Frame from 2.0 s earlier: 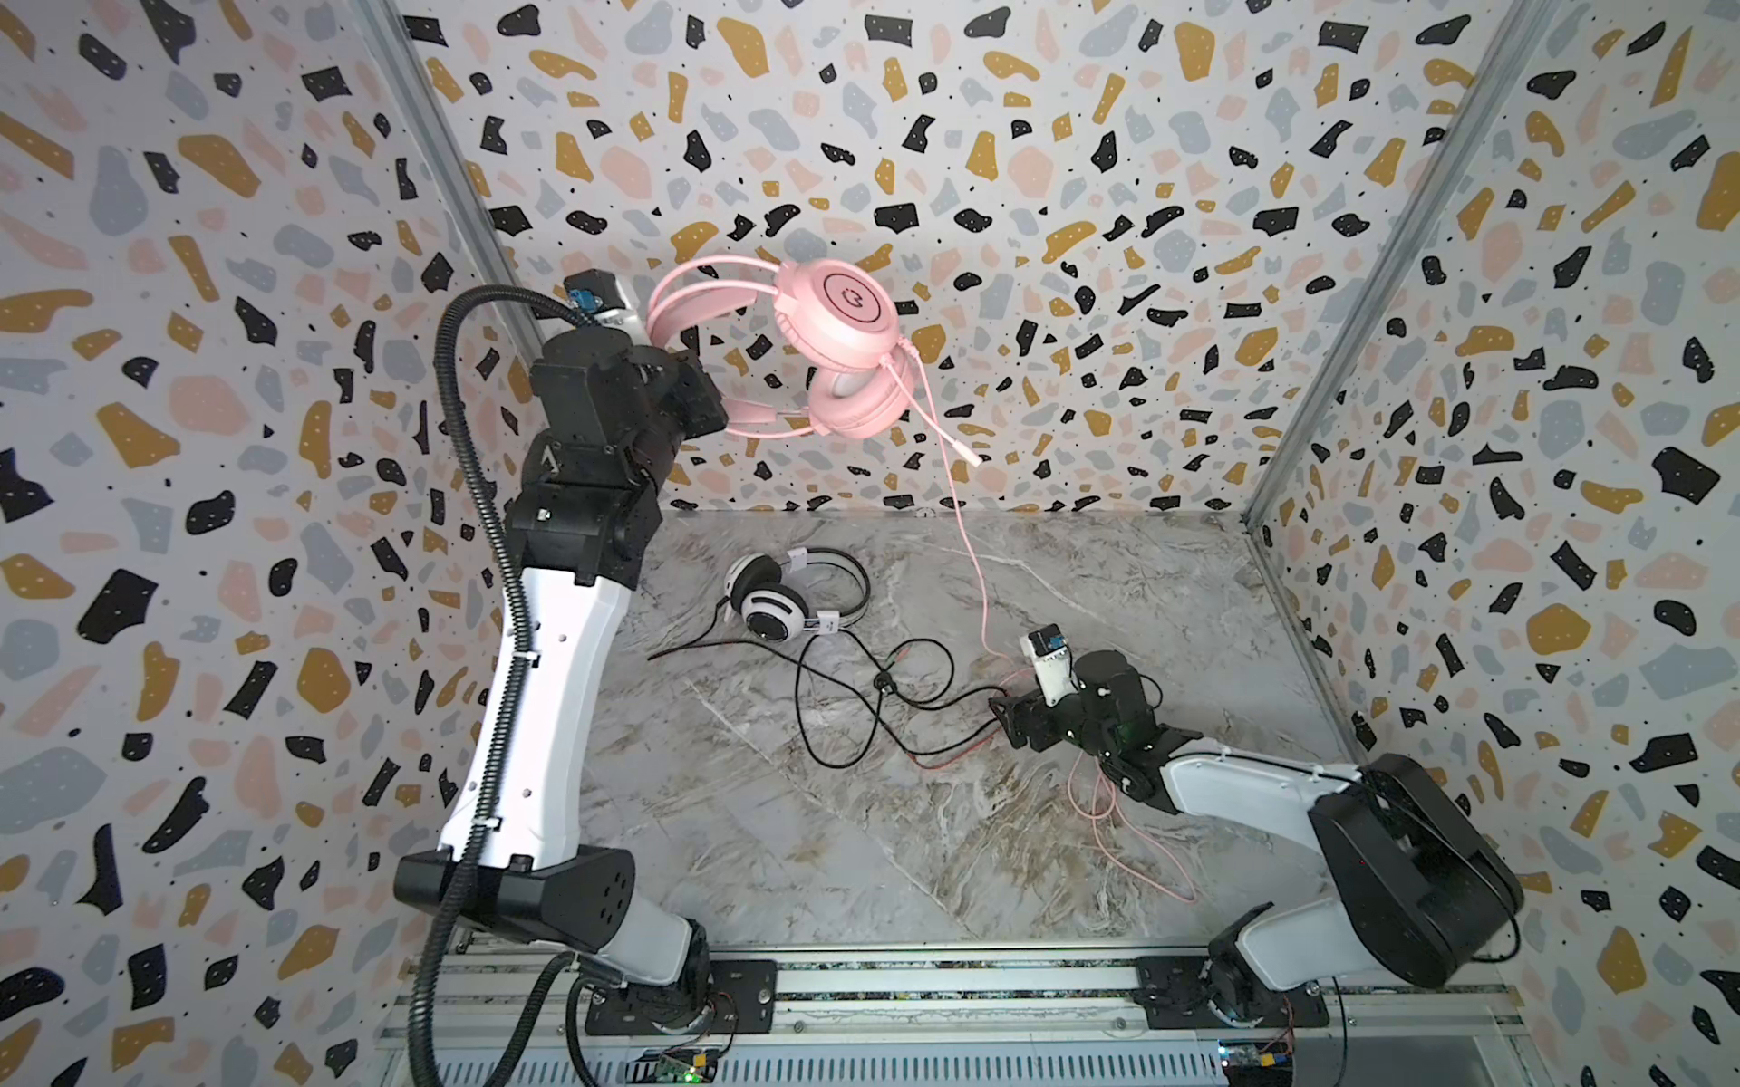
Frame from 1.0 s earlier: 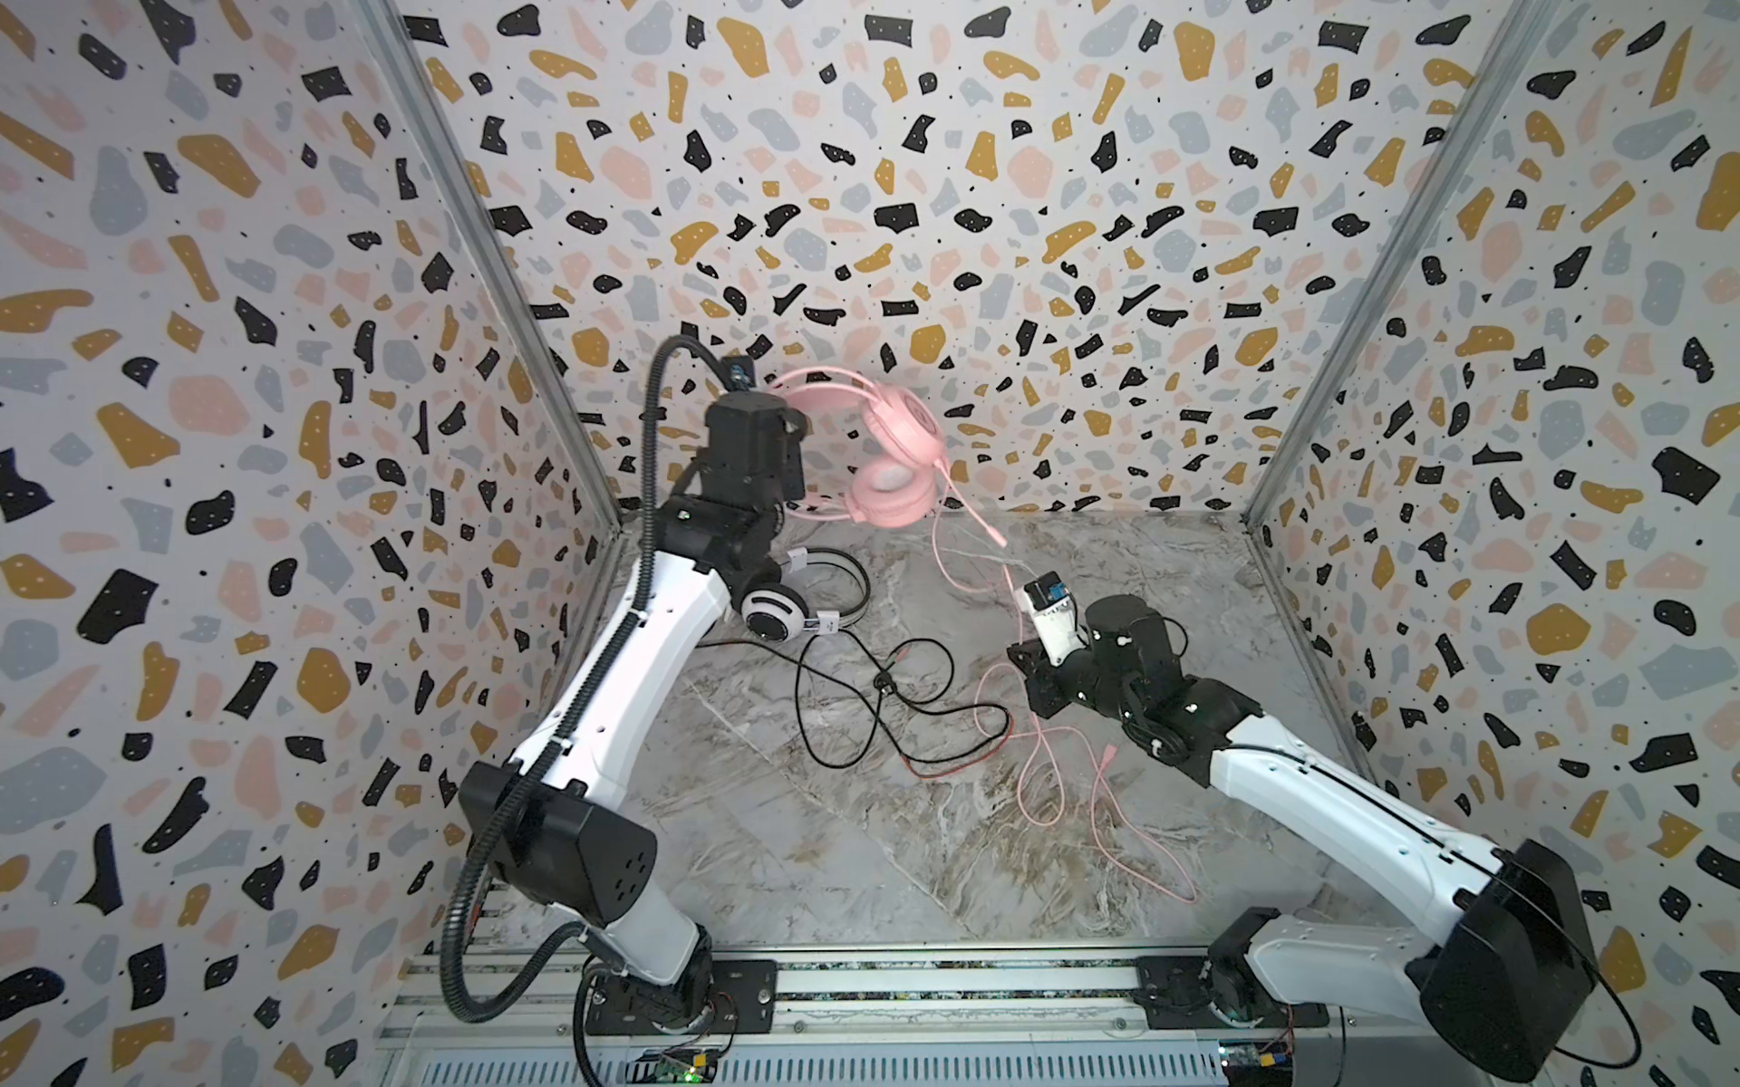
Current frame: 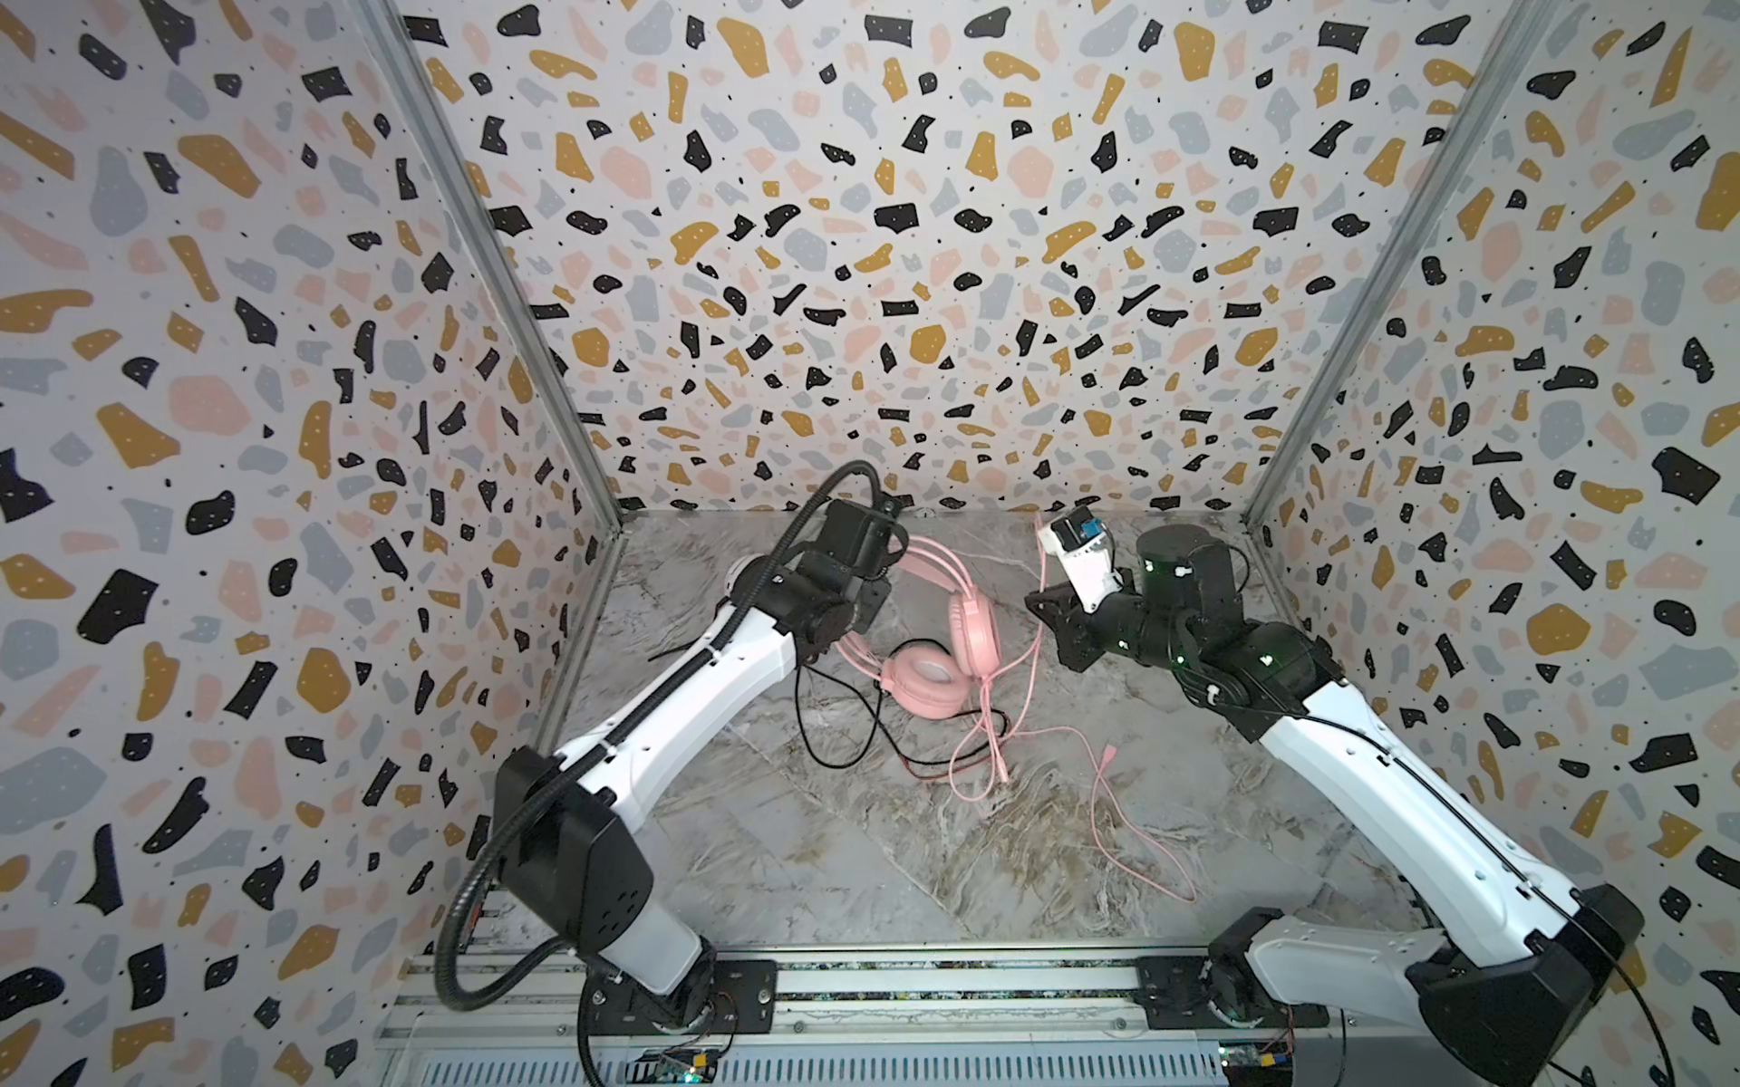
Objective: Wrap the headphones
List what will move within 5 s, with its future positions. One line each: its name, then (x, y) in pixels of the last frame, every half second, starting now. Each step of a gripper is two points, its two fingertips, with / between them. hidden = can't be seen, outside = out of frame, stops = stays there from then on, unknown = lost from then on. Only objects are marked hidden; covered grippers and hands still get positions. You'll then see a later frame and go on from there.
pink wired headphones: (930, 639) (875, 523) (904, 531) (944, 610) (954, 685) (949, 739) (956, 698) (958, 627) (925, 553) (917, 476) (908, 399)
robot's left gripper: (842, 571)/(847, 574) (740, 492)/(746, 491) (785, 496)/(791, 496) (885, 551)/(889, 554) (880, 554)/(883, 558) (902, 629)/(905, 634) (884, 573)/(888, 578) (890, 532)/(894, 536) (834, 488)/(839, 490) (846, 475)/(850, 474) (838, 395)/(842, 393)
robot's right gripper: (1020, 602)/(1022, 601) (1018, 647)/(1019, 646) (1011, 619)/(1012, 617) (1039, 576)/(1041, 574) (1094, 546)/(1096, 545) (1082, 536)/(1084, 535) (1068, 585)/(1069, 584) (1047, 598)/(1049, 597) (1018, 607)/(1019, 607) (967, 609)/(969, 608) (941, 614)/(949, 608)

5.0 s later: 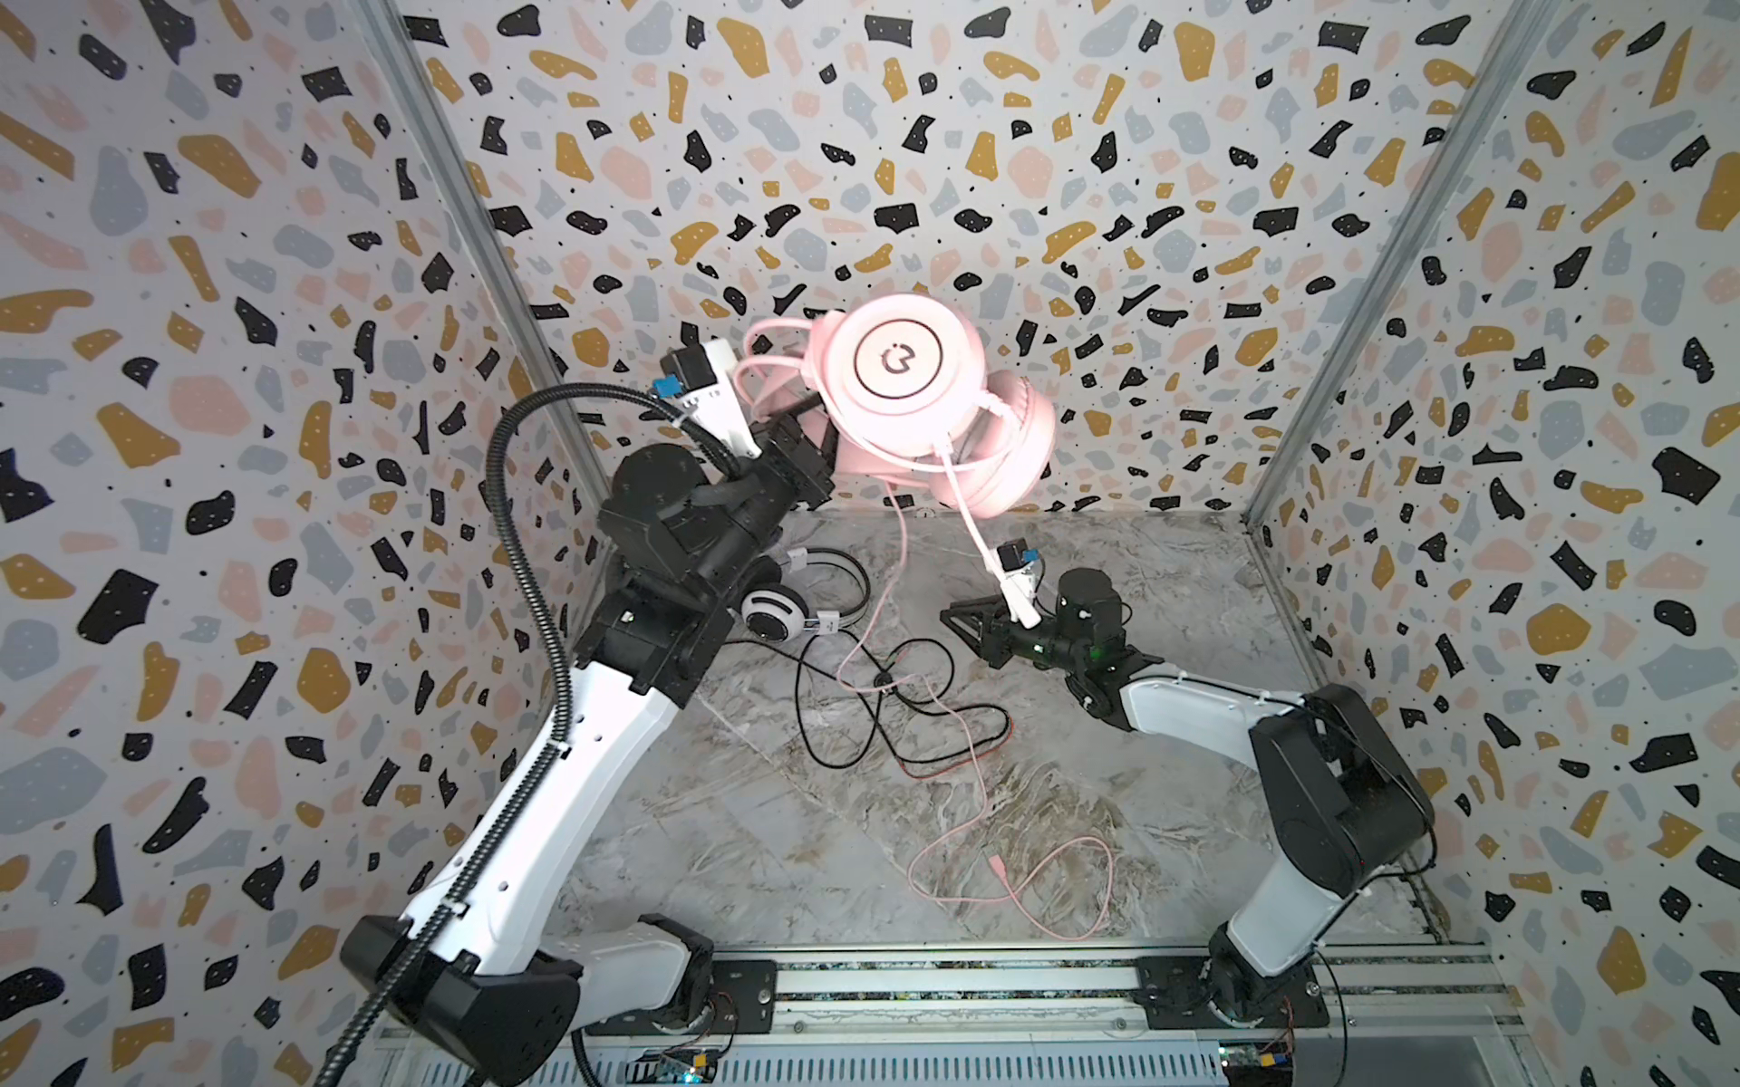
pink wired headphones: (908, 399) (921, 393) (933, 387) (946, 380) (918, 377) (890, 373) (862, 370) (859, 413) (857, 456) (892, 518) (936, 585)
robot's left gripper: (838, 395)/(842, 393) (824, 363)/(828, 361) (852, 384)/(857, 383) (854, 386)/(859, 385) (851, 387)/(856, 386) (809, 396)/(814, 394) (780, 399)/(784, 397) (755, 406)/(759, 402) (731, 463)/(735, 460) (853, 533)/(857, 536) (893, 583)/(896, 587)
robot's right gripper: (941, 614)/(949, 608) (962, 637)/(975, 622) (923, 684)/(940, 638) (855, 679)/(865, 629) (821, 692)/(822, 685) (970, 654)/(971, 654) (1034, 679)/(1035, 679) (1031, 715)/(1032, 715) (1030, 706)/(1032, 705) (1100, 621)/(1101, 620) (1161, 580)/(1163, 579)

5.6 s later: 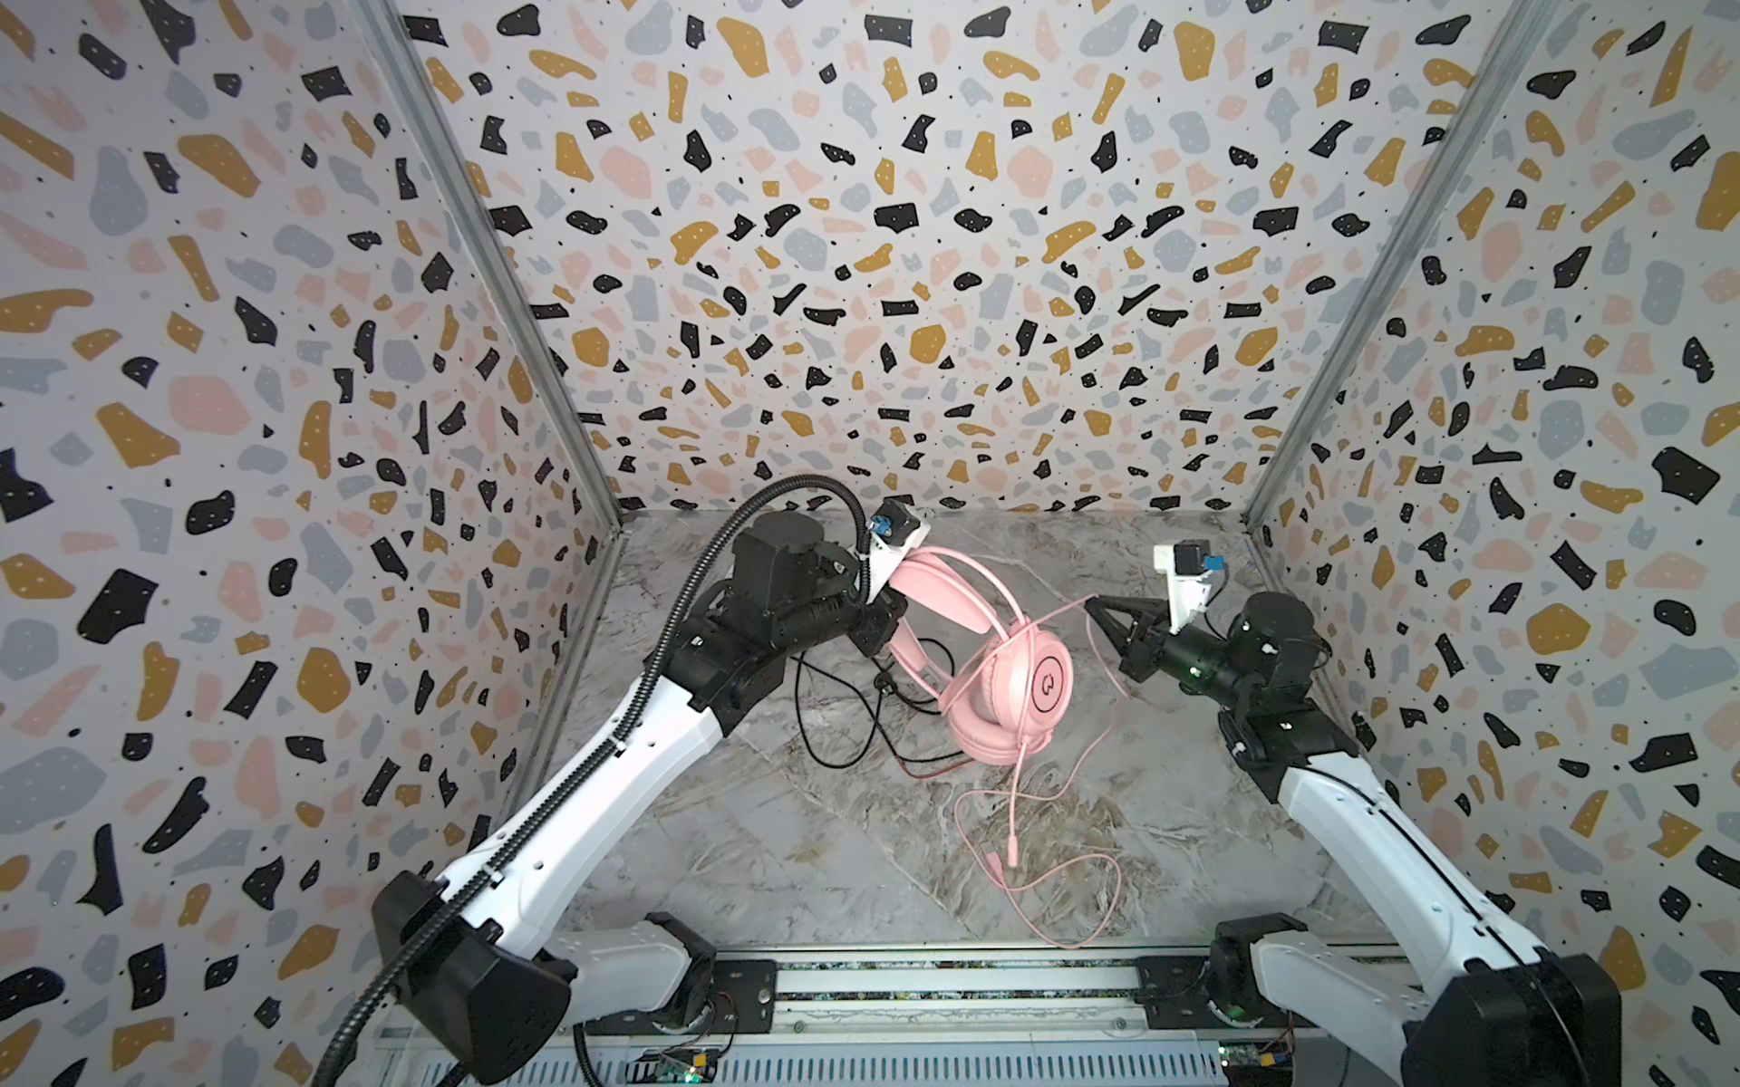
pink wired headphones: (990, 666) (1018, 612) (1021, 564) (1028, 519) (929, 426) (875, 466) (908, 527) (884, 386) (880, 310) (890, 306) (878, 319)
robot's left gripper: (920, 575)/(924, 580) (953, 553)/(957, 555) (958, 480)/(962, 481) (962, 452)/(966, 453) (825, 430)/(830, 428) (755, 480)/(759, 477) (786, 536)/(791, 534) (757, 426)/(763, 423) (737, 352)/(742, 347) (752, 347)/(757, 343) (735, 352)/(741, 348)
robot's right gripper: (1088, 603)/(1089, 602) (1014, 603)/(1014, 602) (973, 617)/(974, 606) (938, 631)/(939, 623) (958, 669)/(958, 668) (942, 708)/(943, 708) (943, 697)/(943, 696) (911, 708)/(912, 706) (872, 665)/(874, 658) (840, 676)/(842, 665) (903, 671)/(903, 671)

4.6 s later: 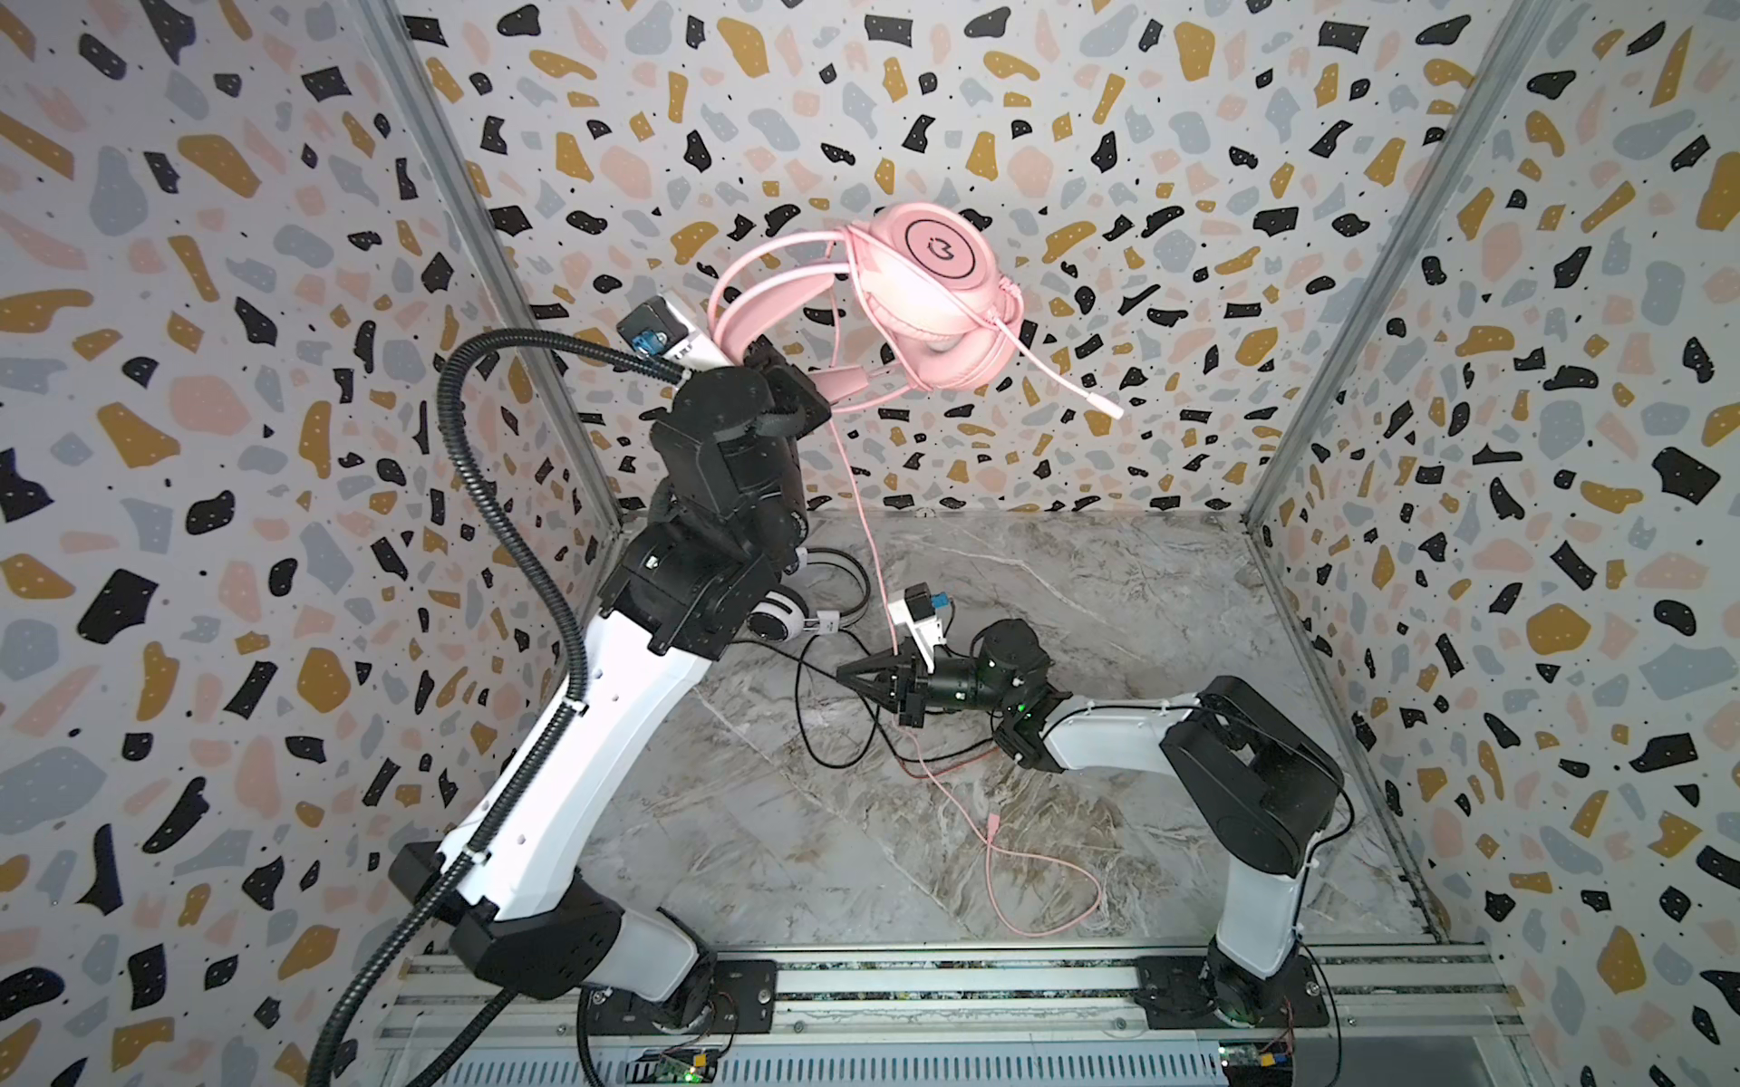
pink wired headphones: (892, 307) (873, 323) (867, 345) (900, 516) (935, 653) (973, 656) (1010, 659) (1023, 616) (999, 505) (974, 432) (948, 514)
robot's left gripper: (751, 348)/(757, 343) (730, 356)/(736, 352) (724, 370)/(731, 366) (813, 537)/(818, 538) (871, 569)/(874, 573) (923, 571)/(928, 576) (960, 557)/(964, 562) (977, 492)/(982, 496) (910, 410)/(917, 410) (799, 397)/(805, 395) (757, 429)/(763, 427)
robot's right gripper: (840, 674)/(840, 672) (942, 655)/(942, 655) (949, 692)/(949, 691) (988, 659)/(988, 659) (1039, 625)/(1040, 625) (1016, 620)/(1021, 615) (976, 612)/(980, 601) (943, 621)/(944, 613) (941, 643)/(941, 642) (961, 664)/(961, 664) (981, 715)/(982, 714)

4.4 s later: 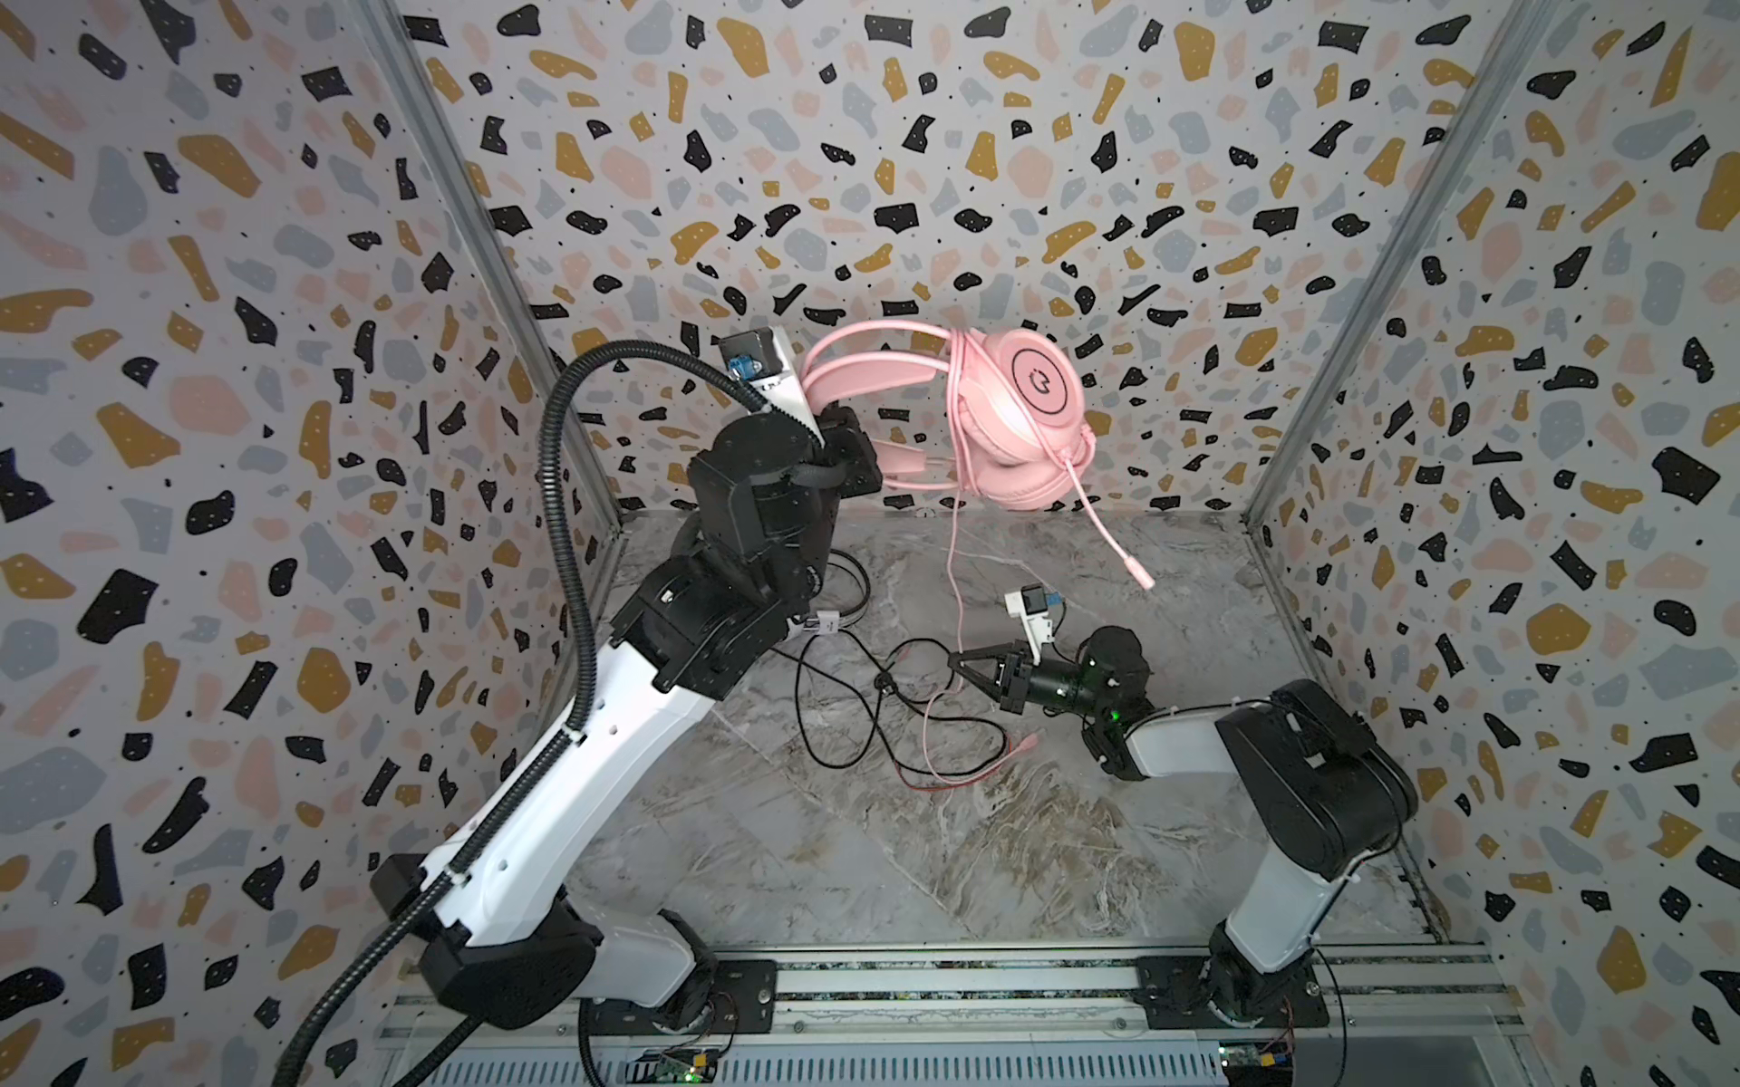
pink wired headphones: (979, 416) (953, 497) (927, 579) (940, 653) (990, 655) (1035, 637) (1045, 603) (1007, 510) (931, 434) (902, 478) (929, 589)
robot's left gripper: (826, 395)/(833, 394) (742, 422)/(748, 419) (829, 529)/(834, 531) (875, 581)/(879, 586) (912, 579)/(917, 583) (951, 530)/(956, 534) (962, 513)/(967, 516) (900, 435)/(906, 436) (783, 426)/(789, 423) (761, 460)/(767, 458) (855, 571)/(860, 573)
robot's right gripper: (951, 661)/(952, 660) (977, 712)/(978, 711) (1034, 645)/(1036, 644) (1072, 624)/(1073, 623) (1028, 618)/(1029, 617) (1010, 643)/(1014, 632) (959, 651)/(963, 638) (946, 673)/(948, 667) (937, 684)/(938, 683) (900, 736)/(901, 733) (960, 628)/(962, 626)

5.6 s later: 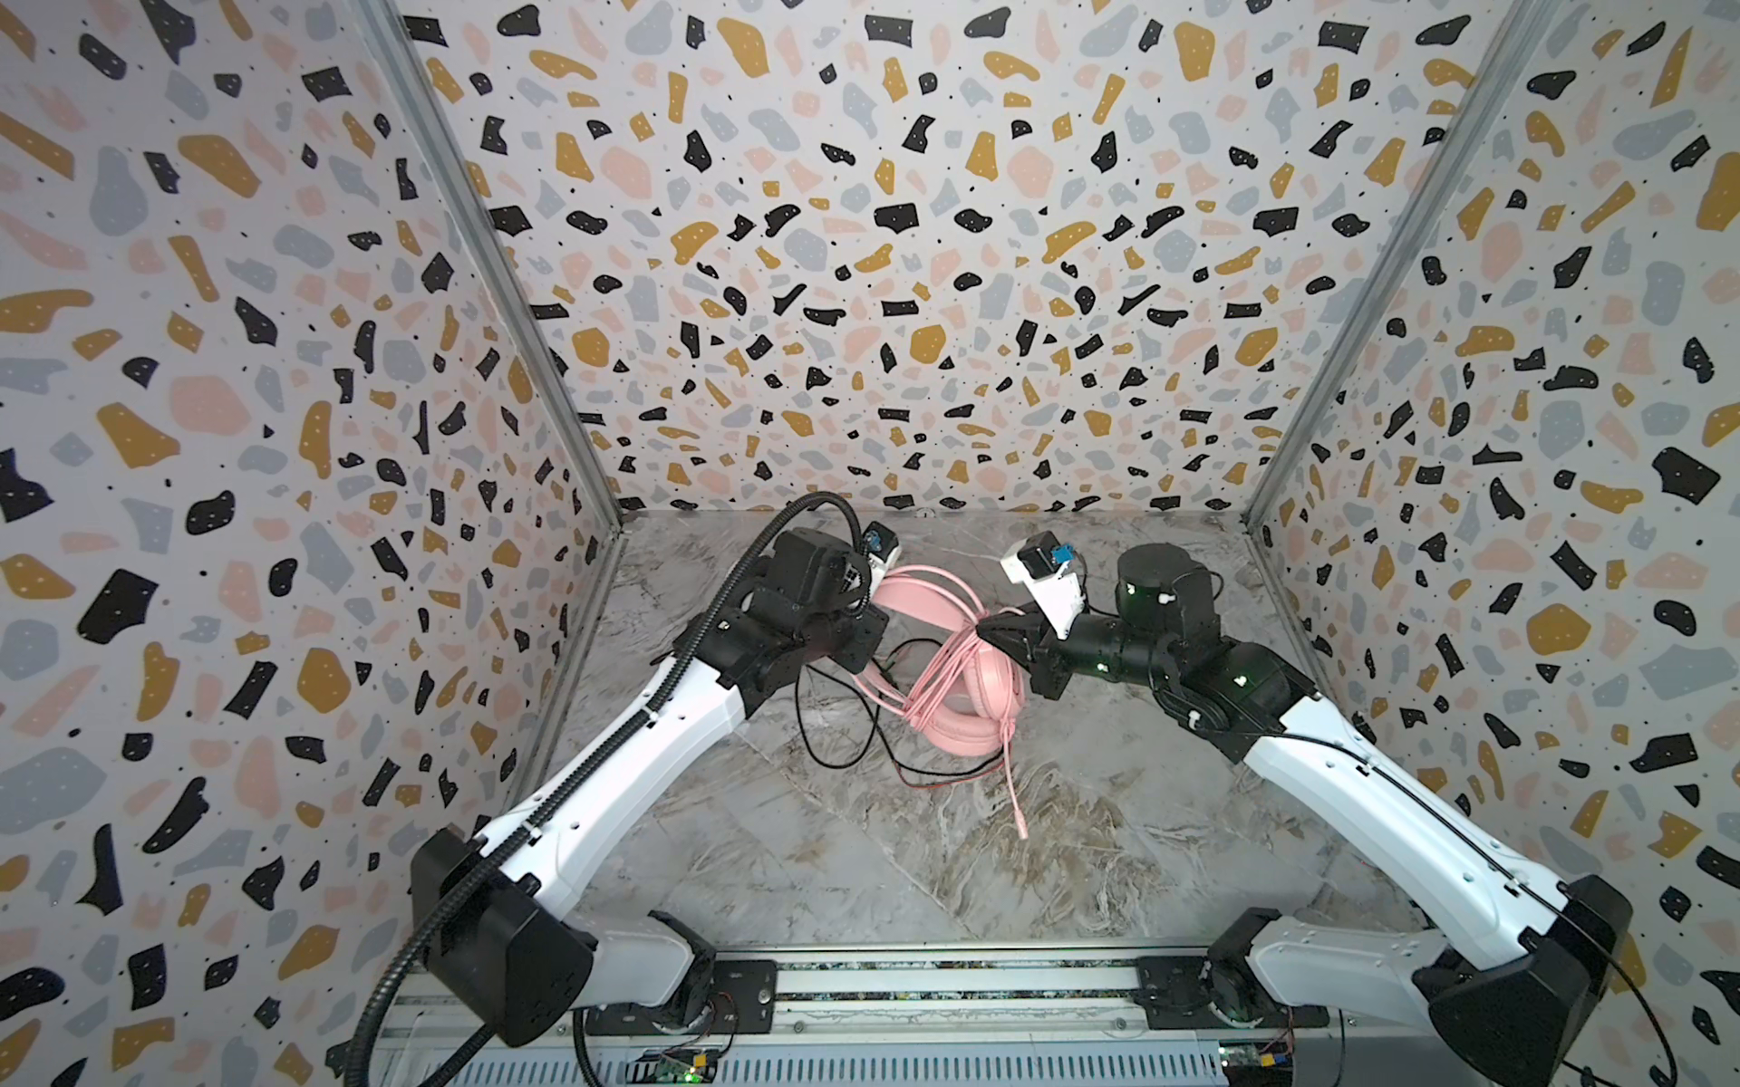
pink wired headphones: (952, 669) (957, 682) (957, 682) (958, 642) (959, 603) (966, 567) (1016, 563) (1037, 562) stops
robot's left gripper: (872, 611)/(876, 614) (883, 624)/(887, 627) (888, 620)/(892, 622) (903, 610)/(907, 613) (894, 590)/(898, 591) (875, 588)/(880, 587) (949, 570)/(952, 568) (981, 599)/(984, 597) (978, 597)/(993, 589) (971, 588)/(1005, 570) (963, 597)/(1010, 573)
robot's right gripper: (977, 627)/(979, 624) (990, 620)/(994, 613) (993, 636)/(1002, 621) (998, 645)/(1009, 630) (1053, 643)/(1068, 637) (1071, 677)/(1088, 675) (1063, 702)/(1079, 700) stops

